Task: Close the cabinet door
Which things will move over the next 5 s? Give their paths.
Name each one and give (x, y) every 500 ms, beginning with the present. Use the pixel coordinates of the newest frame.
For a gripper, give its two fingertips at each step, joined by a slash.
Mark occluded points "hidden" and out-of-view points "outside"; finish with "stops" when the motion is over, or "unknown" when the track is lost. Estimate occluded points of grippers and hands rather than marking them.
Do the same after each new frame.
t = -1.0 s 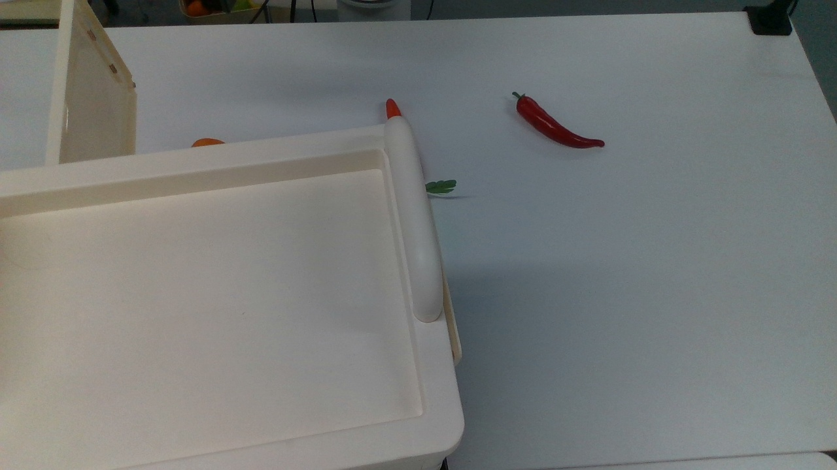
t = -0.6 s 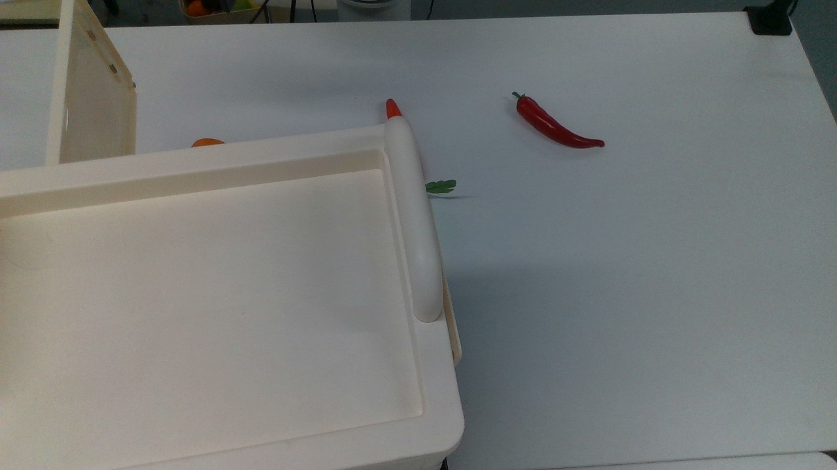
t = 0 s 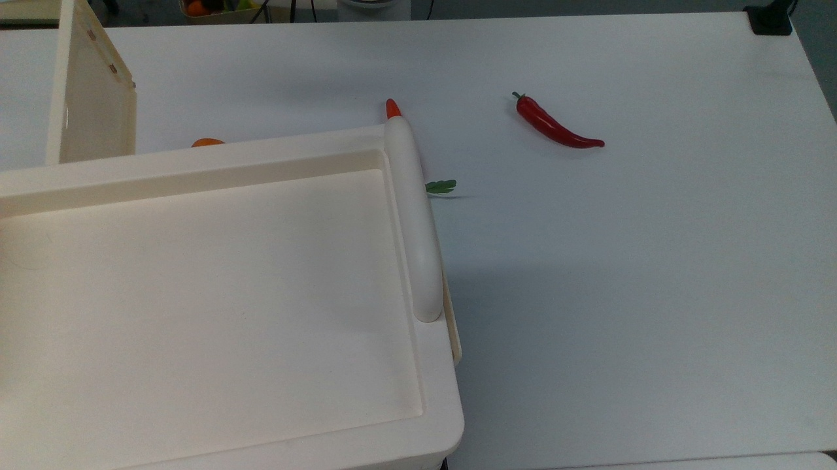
cream cabinet door: (96, 119) (96, 119) (96, 119) (96, 119) (96, 119) (96, 119) (129, 120) (183, 133) (224, 162) hidden hidden
black two-finger gripper: outside outside outside outside (18, 39)/(26, 37) (29, 62)/(39, 60) (77, 88)/(88, 85) (172, 99)/(181, 95) (275, 122)/(284, 119) (316, 154)/(325, 153) (318, 186)/(327, 184)

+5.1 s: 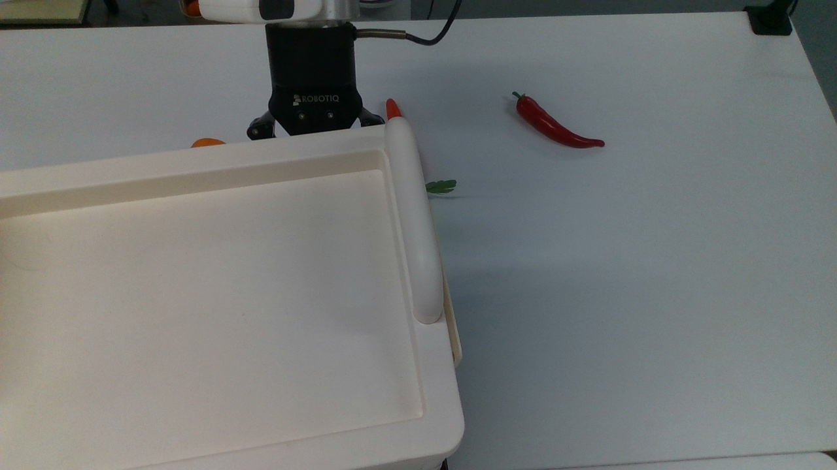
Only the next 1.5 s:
black two-finger gripper: (318, 191)/(327, 189) (322, 145)/(331, 144) (298, 47)/(306, 47) outside

